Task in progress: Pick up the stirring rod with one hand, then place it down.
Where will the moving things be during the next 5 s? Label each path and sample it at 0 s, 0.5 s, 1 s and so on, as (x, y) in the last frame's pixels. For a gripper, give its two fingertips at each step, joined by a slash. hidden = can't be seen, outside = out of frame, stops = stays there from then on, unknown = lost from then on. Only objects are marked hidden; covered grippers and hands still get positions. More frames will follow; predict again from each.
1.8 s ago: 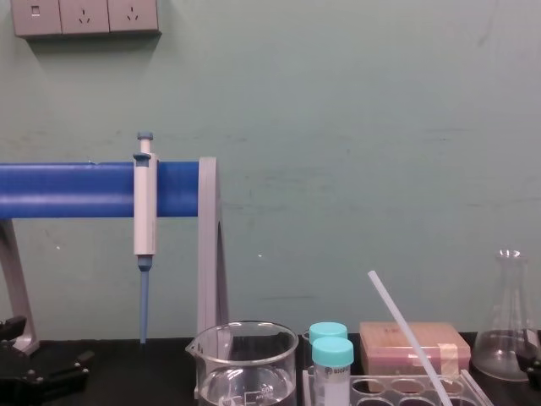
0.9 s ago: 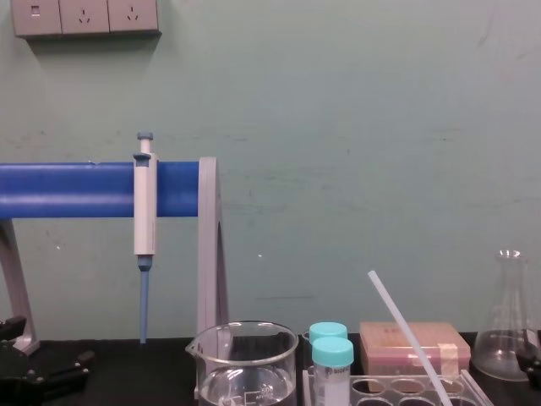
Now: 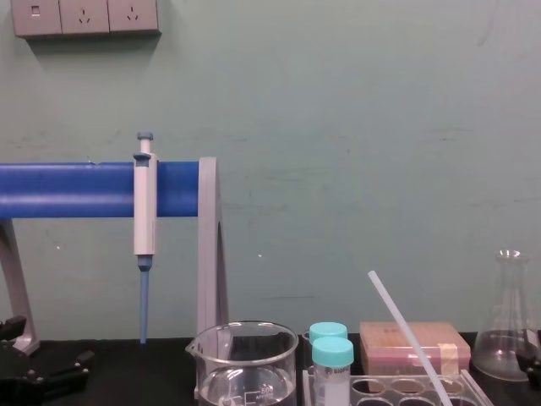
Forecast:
right gripper: (519, 357)/(539, 321) (519, 357)/(539, 321) (519, 357)/(539, 321) (483, 329)/(531, 290) (434, 313)/(489, 272) (393, 310)/(441, 273) (376, 313)/(418, 283) (368, 317)/(407, 292) (368, 317)/(405, 292) (373, 313)/(399, 296) (383, 310)/(395, 300)

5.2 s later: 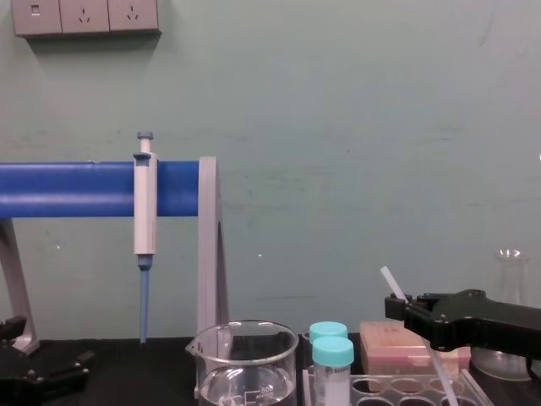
white translucent stirring rod: (436, 365) (428, 325) (420, 285) (437, 255) (459, 244) (465, 248) stops
right gripper: (388, 308)/(395, 303) (384, 264)/(392, 260) (380, 221)/(389, 217) (400, 191)/(410, 186) (424, 178)/(435, 174) (430, 183)/(441, 179) stops

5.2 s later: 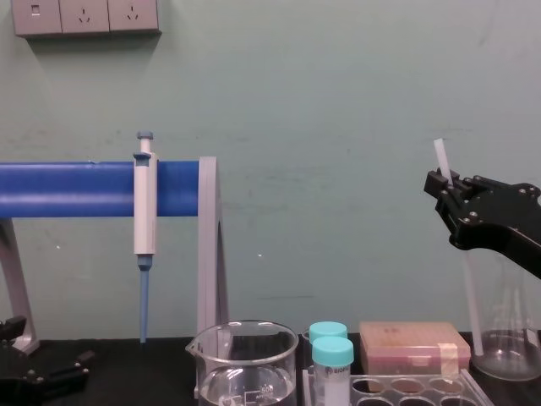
white translucent stirring rod: (464, 247) (464, 247) (464, 247) (460, 249) (447, 258) (430, 271) (425, 276) (431, 281) (435, 291) (439, 307) (438, 329)
right gripper: (428, 182)/(440, 178) (428, 182)/(440, 178) (428, 182)/(440, 178) (424, 184)/(435, 180) (410, 192)/(422, 187) (391, 203)/(402, 199) (385, 206)/(396, 201) (389, 211)/(400, 206) (393, 220)/(404, 215) (397, 234)/(407, 229) (396, 255)/(406, 250)

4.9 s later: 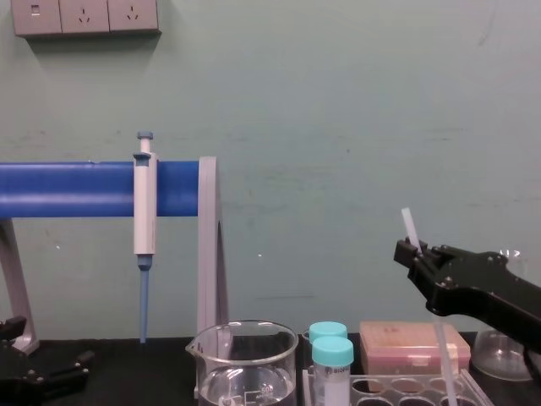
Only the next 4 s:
white translucent stirring rod: (439, 326) (436, 344) (433, 357) (430, 360) (427, 363) stops
right gripper: (397, 251)/(407, 246) (393, 270)/(403, 265) (386, 282)/(402, 274) (378, 283)/(406, 271) (369, 285)/(411, 268) (389, 268)/(443, 249) (428, 239)/(493, 221) (453, 273)/(518, 254) (476, 323)/(537, 302)

